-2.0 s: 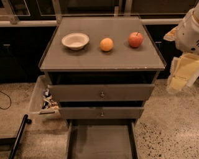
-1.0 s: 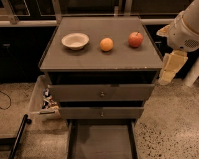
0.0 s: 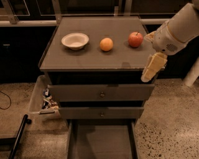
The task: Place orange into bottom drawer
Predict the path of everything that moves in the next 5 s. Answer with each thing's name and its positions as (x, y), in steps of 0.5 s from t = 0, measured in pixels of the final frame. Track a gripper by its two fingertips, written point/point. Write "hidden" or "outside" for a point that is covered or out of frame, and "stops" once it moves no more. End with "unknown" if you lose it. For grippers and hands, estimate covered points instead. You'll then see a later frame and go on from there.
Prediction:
robot gripper: (145, 80)/(145, 38) (138, 78)/(140, 40) (136, 77)/(137, 40) (131, 74)/(134, 38) (127, 68)/(131, 33) (123, 62)/(128, 29) (119, 58)/(125, 27) (113, 56)/(120, 26) (110, 55)/(117, 26) (108, 55)/(115, 27) (107, 54)/(114, 29)

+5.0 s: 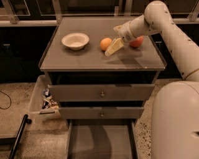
orange: (107, 44) (107, 44) (107, 43) (107, 43) (107, 43) (107, 42) (109, 39) (117, 39) (127, 48) (135, 61) (141, 72)
robot gripper: (107, 54)/(114, 29) (106, 51)/(111, 33) (106, 48)/(109, 37) (106, 47)/(109, 36) (105, 47)/(108, 36) (105, 47)/(108, 35) (108, 44)/(110, 31) (116, 44)/(118, 29) (126, 55)/(128, 38) (135, 69)/(137, 51) (140, 79)/(142, 61)

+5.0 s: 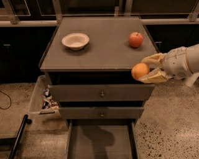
orange: (141, 72) (139, 83) (136, 100) (130, 110) (127, 114) (124, 122) (121, 127) (120, 129) (118, 130) (115, 130) (114, 129)
robot gripper: (140, 79)/(142, 61) (139, 90)/(141, 72) (135, 107)/(137, 91) (129, 117)/(131, 101) (127, 121)/(128, 105) (124, 128)/(125, 114) (121, 133)/(122, 119) (120, 135)/(121, 122) (118, 135)/(119, 123) (115, 135)/(116, 123) (115, 134)/(115, 123)

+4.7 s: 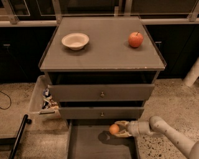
orange: (114, 130) (114, 129) (112, 132) (109, 135) (108, 136) (108, 136) (107, 136) (107, 136) (107, 137) (107, 138) (107, 139)
robot gripper: (115, 134)/(115, 123) (115, 134)/(115, 123) (113, 137)/(113, 125) (110, 140)/(110, 128) (109, 141)/(109, 129) (108, 141)/(109, 130) (108, 141)/(108, 130) (108, 141)/(108, 130) (108, 144)/(109, 129) (109, 148)/(110, 128) (110, 151)/(111, 124)

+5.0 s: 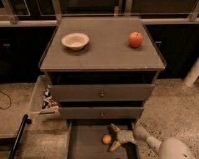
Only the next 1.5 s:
robot gripper: (110, 151)/(111, 124) (117, 150)/(117, 123) (126, 151)/(126, 122) (132, 152)/(131, 122)

